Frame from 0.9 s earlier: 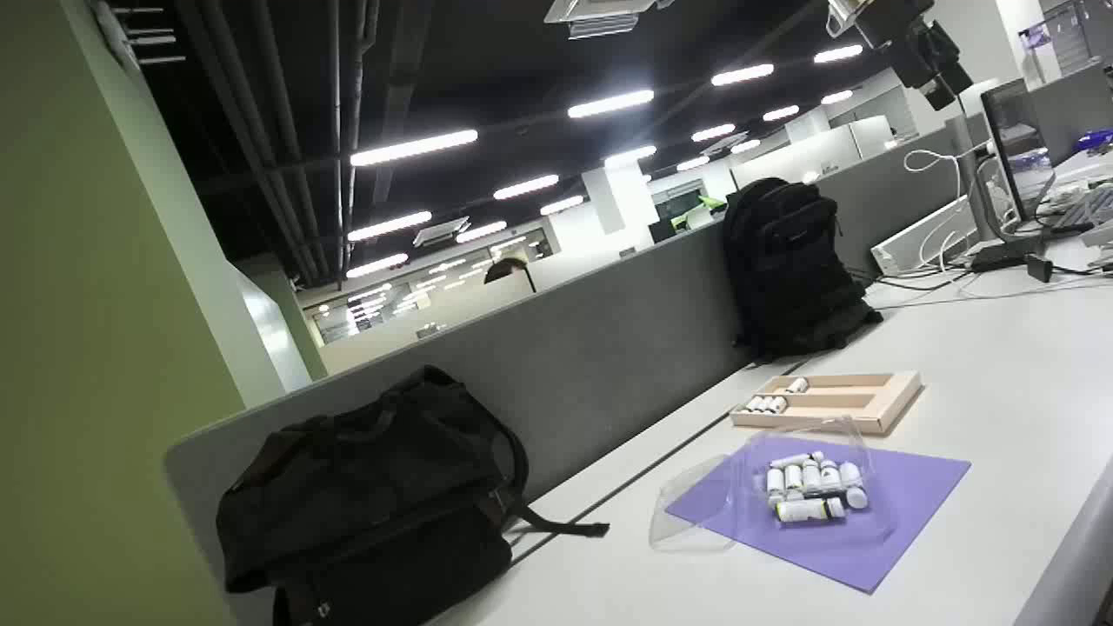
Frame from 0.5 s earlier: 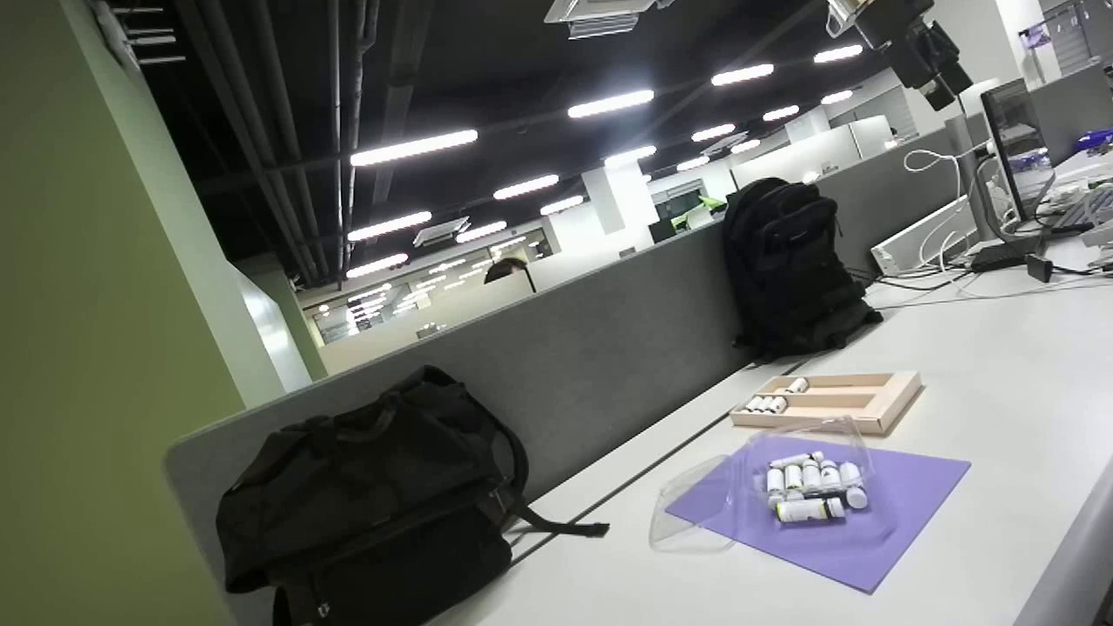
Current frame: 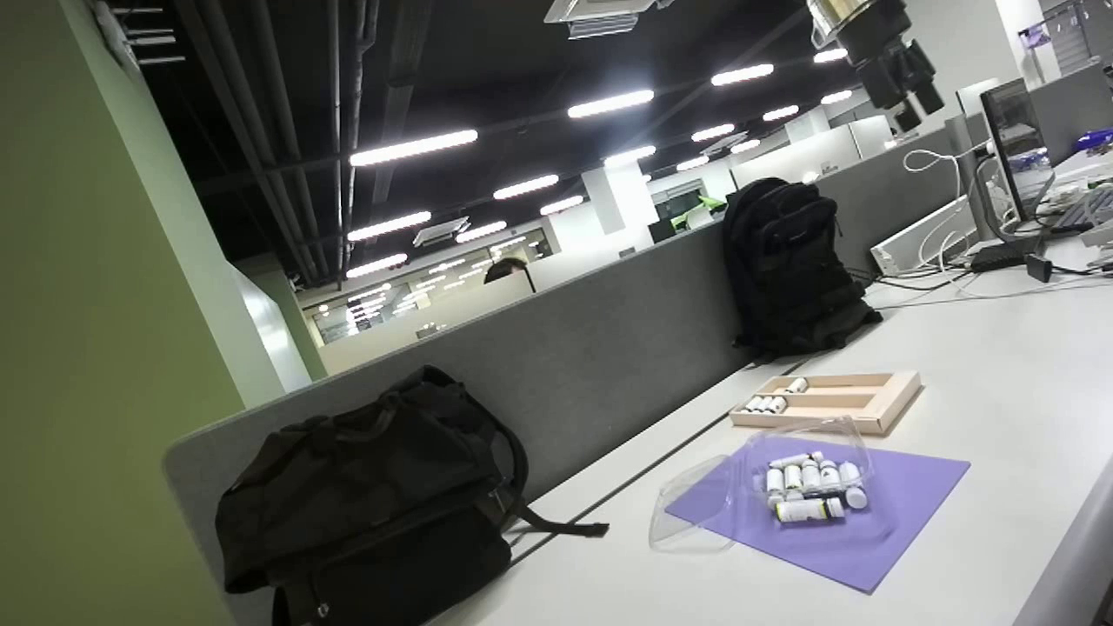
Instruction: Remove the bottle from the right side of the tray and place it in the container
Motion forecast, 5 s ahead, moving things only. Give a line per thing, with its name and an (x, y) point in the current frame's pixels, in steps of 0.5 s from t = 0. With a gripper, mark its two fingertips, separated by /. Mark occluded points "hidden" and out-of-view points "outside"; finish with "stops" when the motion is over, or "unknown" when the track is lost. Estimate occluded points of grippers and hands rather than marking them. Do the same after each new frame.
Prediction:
gripper: (932, 110)/(913, 126) (827, 236)/(786, 256) (775, 298)/(730, 315) (772, 301)/(728, 317) (769, 299)/(725, 312) (794, 311)/(751, 311) (795, 353)/(753, 352) (801, 366)/(758, 371) (813, 378)/(772, 380) (808, 391)/(783, 392) (789, 383)/(773, 384)

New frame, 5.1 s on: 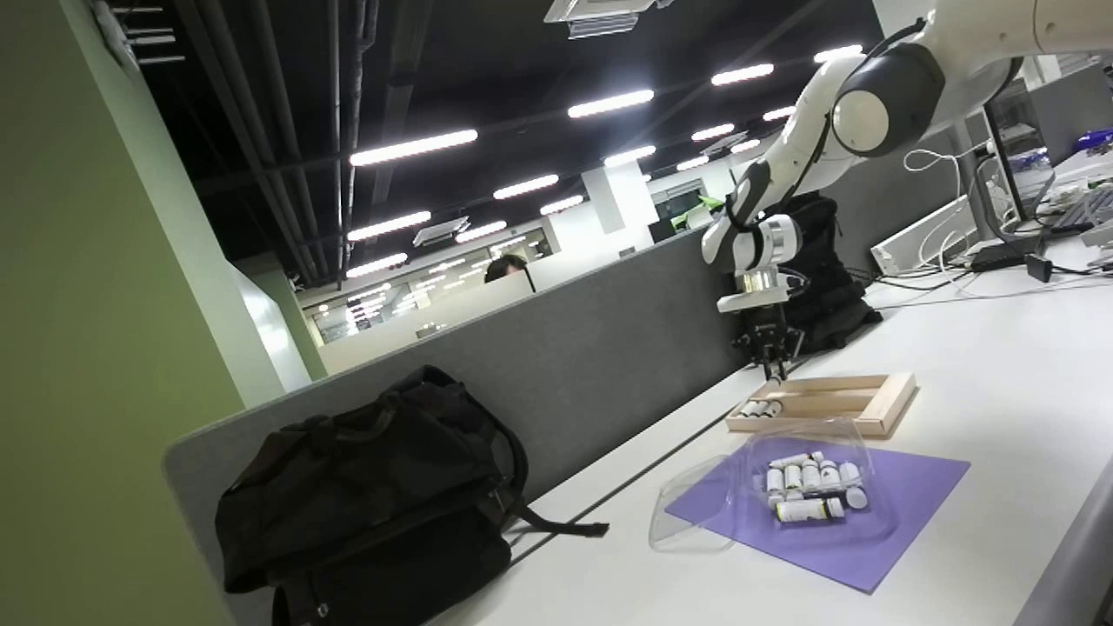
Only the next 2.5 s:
small white bottle: (777, 381) (754, 373) (753, 438) (765, 427) (779, 392) (803, 392)
clear plastic container of bottles: (781, 490) (781, 491) (784, 494) (805, 510) stops
gripper: (786, 378)/(769, 379) (759, 371)/(742, 375) (760, 432)/(743, 441) (767, 427)/(750, 439) (778, 382)/(761, 395) (804, 389)/(788, 404)

